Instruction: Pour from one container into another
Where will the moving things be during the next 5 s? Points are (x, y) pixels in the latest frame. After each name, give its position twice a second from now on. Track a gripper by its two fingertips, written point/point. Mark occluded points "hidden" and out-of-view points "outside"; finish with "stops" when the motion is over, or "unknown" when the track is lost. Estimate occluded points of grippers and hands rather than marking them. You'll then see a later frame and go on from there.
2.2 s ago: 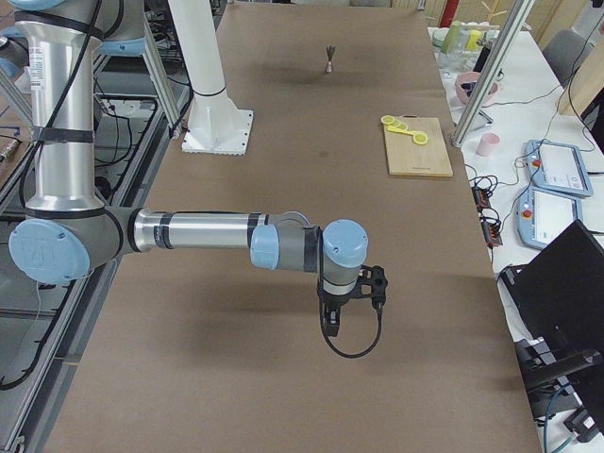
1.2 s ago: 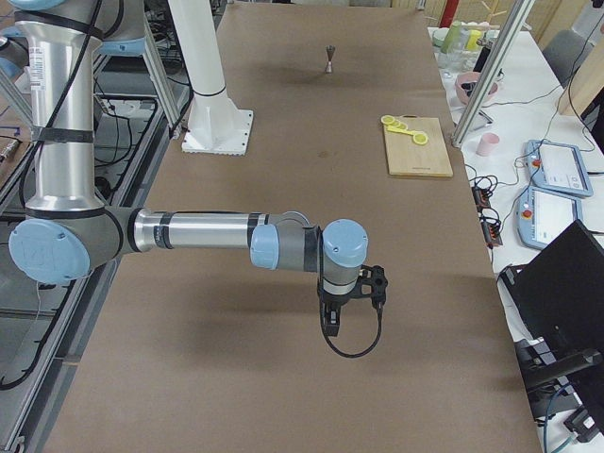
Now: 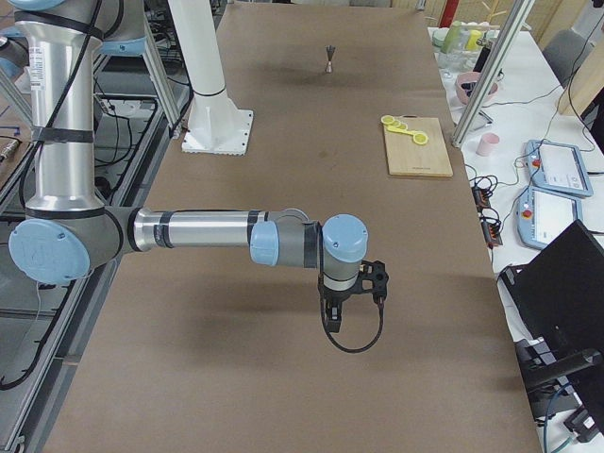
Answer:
robot's left gripper: outside outside outside outside outside outside outside outside outside/(356, 6) (353, 4)/(352, 12) (351, 7)/(349, 16)
robot's right gripper: (331, 291)/(331, 326) (332, 289)/(332, 323) (333, 287)/(333, 321) (332, 286)/(335, 319) (329, 287)/(337, 320) (331, 295)/(342, 328) (329, 307)/(343, 339) (323, 309)/(338, 341) (314, 319)/(333, 347) (322, 299)/(343, 325) (338, 267)/(358, 292)

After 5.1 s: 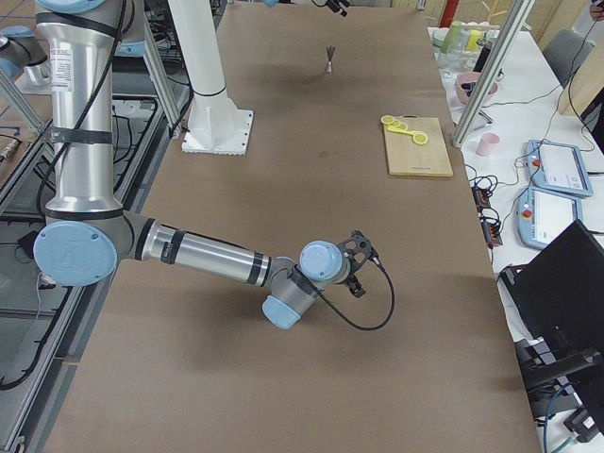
robot's left gripper: (351, 9)/(348, 17) (348, 20)/(345, 29) (344, 33)/(341, 42) (342, 42)/(339, 51) (340, 49)/(337, 58) (339, 53)/(336, 62) (338, 57)/(335, 65) (337, 58)/(335, 65) (337, 57)/(335, 64) (335, 56)/(333, 64) (332, 54)/(330, 61)
robot's right gripper: (339, 263)/(358, 287) (336, 252)/(355, 274) (334, 256)/(353, 277) (336, 254)/(356, 273) (337, 254)/(358, 272) (338, 260)/(359, 277) (340, 256)/(361, 273) (340, 257)/(360, 273) (341, 259)/(358, 273) stops

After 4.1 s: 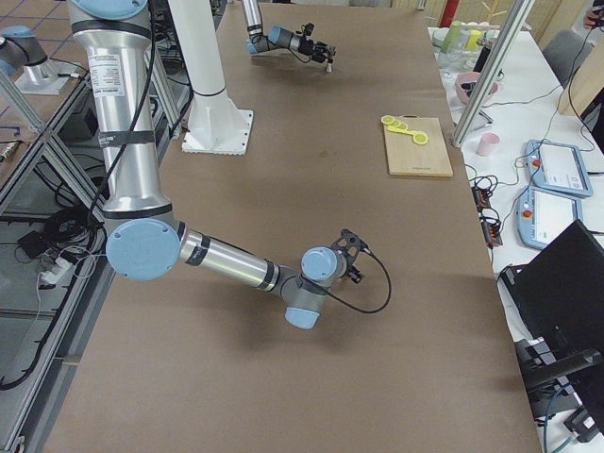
robot's right gripper: (341, 259)/(357, 272) (339, 259)/(355, 272) (338, 259)/(353, 272) (338, 260)/(351, 271) (339, 260)/(350, 269) (339, 258)/(350, 267) (345, 249)/(358, 259) (356, 232)/(369, 240) (364, 218)/(377, 226) (380, 203)/(394, 210) (383, 190)/(397, 196)

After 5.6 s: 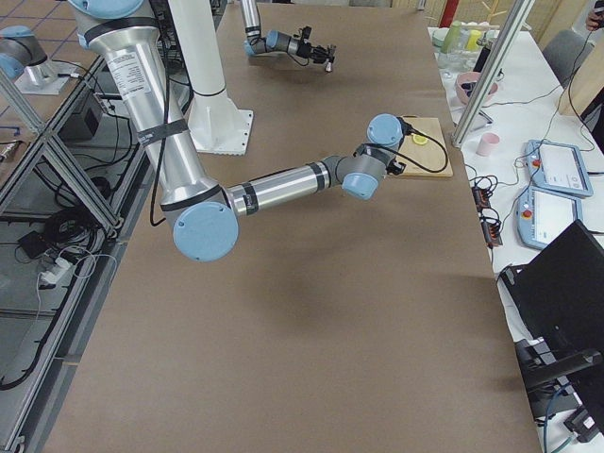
steel jigger: (330, 59) (330, 57) (330, 55) (329, 56) (328, 58) (330, 67) (333, 76) hidden hidden hidden hidden
robot's left gripper: (336, 61)/(336, 64) (336, 61)/(336, 63) (336, 58)/(336, 60) (333, 63)/(332, 64) (333, 63)/(331, 65) (335, 71)/(332, 72) (338, 81)/(334, 83) (347, 95)/(343, 97) (355, 106)/(350, 108) (359, 117)/(354, 118) (359, 126)/(354, 127)
robot's right gripper: (375, 166)/(388, 172) (372, 163)/(385, 169) (367, 159)/(380, 165) (360, 155)/(372, 160) (356, 147)/(369, 151) (345, 145)/(358, 150) (340, 145)/(353, 149) (342, 144)/(355, 147) (341, 141)/(354, 144) (344, 138)/(357, 140) (344, 136)/(357, 138)

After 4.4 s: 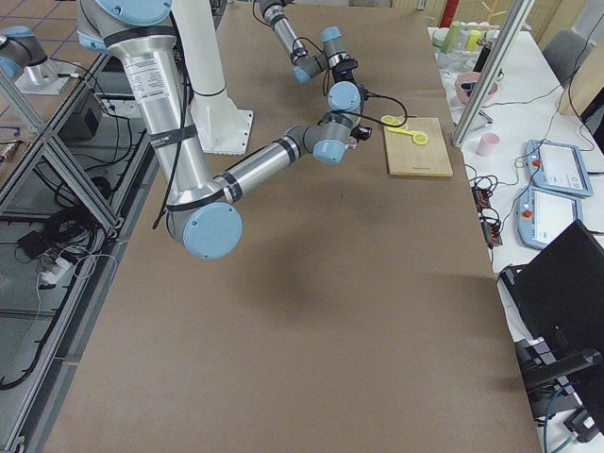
small clear glass cup: (350, 141) (345, 136) (341, 132) (336, 128) (338, 126) (337, 124) (334, 122) stops
robot's left gripper: (358, 115)/(353, 117) (359, 124)/(354, 125) (356, 131)/(351, 131) (352, 134)/(347, 134) (345, 138)/(340, 138) (338, 139)/(333, 139) stops
robot's right gripper: (344, 138)/(357, 141) (344, 137)/(357, 139) (335, 129)/(349, 132) (332, 127)/(344, 130) (333, 125)/(346, 128) (333, 128)/(346, 130) (330, 125)/(343, 127) (327, 126)/(340, 128) stops

